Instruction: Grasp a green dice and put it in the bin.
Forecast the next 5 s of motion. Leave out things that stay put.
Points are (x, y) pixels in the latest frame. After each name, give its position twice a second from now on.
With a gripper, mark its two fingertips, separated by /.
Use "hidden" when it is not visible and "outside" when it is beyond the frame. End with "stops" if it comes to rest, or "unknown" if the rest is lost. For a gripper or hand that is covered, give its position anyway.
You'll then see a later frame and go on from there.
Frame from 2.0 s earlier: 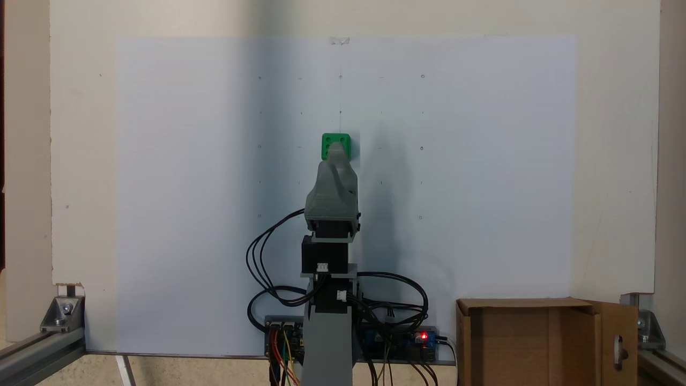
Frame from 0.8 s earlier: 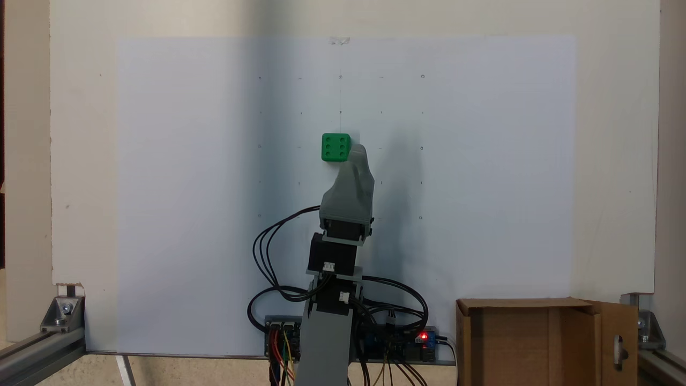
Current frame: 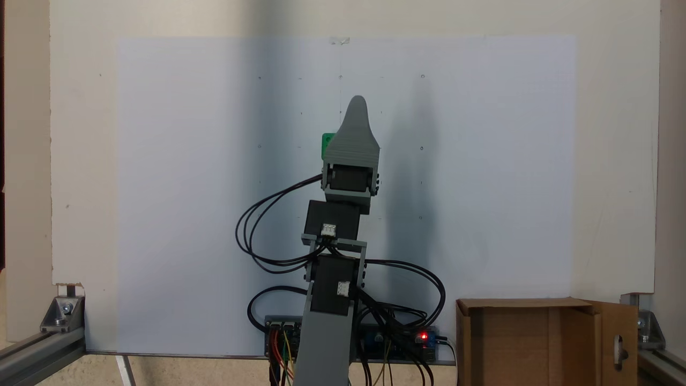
gripper: (355, 92)/(354, 115) (334, 101)/(330, 138) (337, 175)/(330, 218) (339, 168)/(331, 210) (340, 159)/(332, 200) (344, 139)/(335, 178) (342, 128)/(334, 168) (334, 124)/(328, 164) (334, 126)/(328, 164) (332, 132)/(327, 169) (333, 126)/(328, 162)

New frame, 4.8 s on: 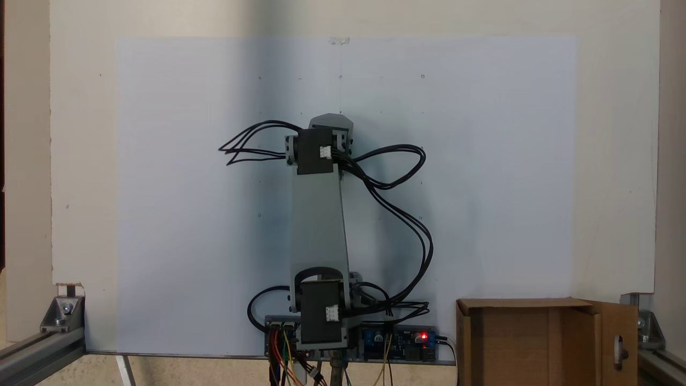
green dice: hidden hidden hidden hidden hidden hidden hidden (499, 263) (537, 341) (539, 328) (530, 336)
gripper: (333, 126)/(328, 162) (338, 123)/(332, 159) (339, 127)/(333, 161) (339, 134)/(334, 163) (338, 140)/(334, 160) (344, 113)/(339, 136) (395, 139)/(382, 161) (535, 260)/(509, 270) (570, 348)/(542, 349) (586, 342)/(539, 344) (589, 324)/(541, 329)

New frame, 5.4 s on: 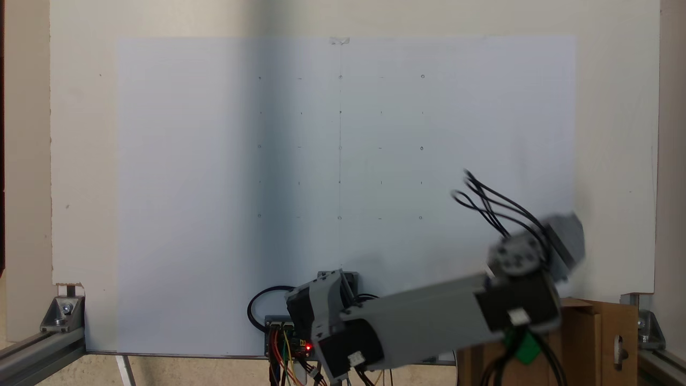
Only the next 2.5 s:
gripper: (576, 218)/(530, 242) (404, 70)/(386, 119) (339, 83)/(335, 128) (352, 101)/(346, 137) (354, 140)/(348, 169) (346, 150)/(343, 171)

